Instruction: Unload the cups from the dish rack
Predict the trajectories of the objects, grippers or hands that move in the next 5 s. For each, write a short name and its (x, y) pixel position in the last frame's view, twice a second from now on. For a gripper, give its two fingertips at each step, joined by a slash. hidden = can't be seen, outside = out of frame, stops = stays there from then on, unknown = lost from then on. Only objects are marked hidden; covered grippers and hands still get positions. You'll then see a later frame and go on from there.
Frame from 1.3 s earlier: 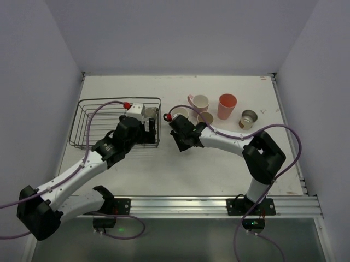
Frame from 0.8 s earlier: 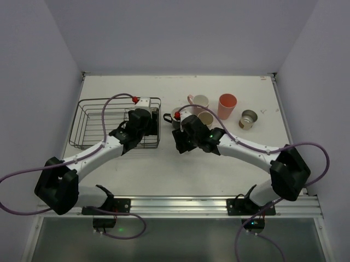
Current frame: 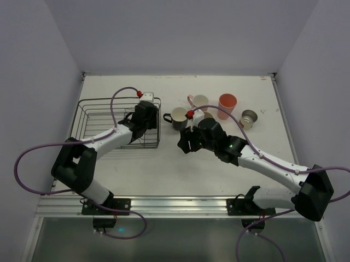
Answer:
small clear glass: hidden hidden (162, 128) (172, 130) (178, 133) hidden hidden hidden (206, 148) stops
robot's left gripper: (146, 120)/(154, 120) (143, 109)/(152, 109) (155, 122)/(161, 123) (164, 127)/(168, 128) (163, 129)/(171, 133) (144, 124)/(160, 129) (137, 130)/(154, 133) (138, 128)/(154, 128) (141, 106)/(153, 108) (147, 102)/(158, 107) (145, 111)/(156, 117)
robot's right gripper: (178, 144)/(187, 139) (172, 137)/(184, 131) (168, 134)/(177, 130) (170, 136)/(176, 132) (174, 136)/(174, 136) (193, 132)/(193, 131) (202, 147)/(203, 147) (195, 149)/(204, 147) (196, 143)/(204, 141) stops

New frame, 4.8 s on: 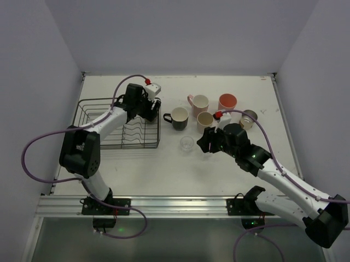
small grey-beige mug: (151, 115) (151, 114) (153, 115) (162, 120) (169, 130) (183, 130) (202, 130) (217, 139) (223, 143) stops
robot's left gripper: (146, 109)/(157, 115) (146, 111)/(155, 116) (143, 103)/(153, 107) (153, 116)/(161, 119) (164, 130)/(167, 135) (163, 131)/(167, 140) (144, 119)/(157, 129) (138, 132)/(152, 143) (136, 131)/(152, 142) (135, 130)/(151, 140) (110, 106)/(131, 113)
robot's right gripper: (197, 142)/(206, 139) (197, 142)/(205, 140) (194, 140)/(201, 137) (182, 138)/(189, 133) (174, 137)/(178, 134) (171, 133)/(171, 133) (217, 123)/(218, 123) (218, 142)/(219, 142) (215, 140)/(220, 141) (221, 120)/(239, 121) (256, 129)/(273, 128)

